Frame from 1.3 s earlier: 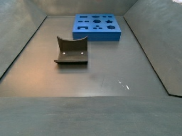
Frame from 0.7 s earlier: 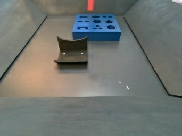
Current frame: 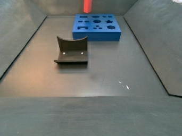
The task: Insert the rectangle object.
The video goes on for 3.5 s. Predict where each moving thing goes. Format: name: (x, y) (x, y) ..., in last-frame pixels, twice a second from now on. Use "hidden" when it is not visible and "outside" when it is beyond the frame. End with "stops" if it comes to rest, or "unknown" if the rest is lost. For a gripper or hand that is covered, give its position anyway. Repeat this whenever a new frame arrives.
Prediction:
red rectangular peg: (88, 5) (87, 5) (86, 6) (85, 6) (84, 7) (83, 8) (84, 9) (84, 9)

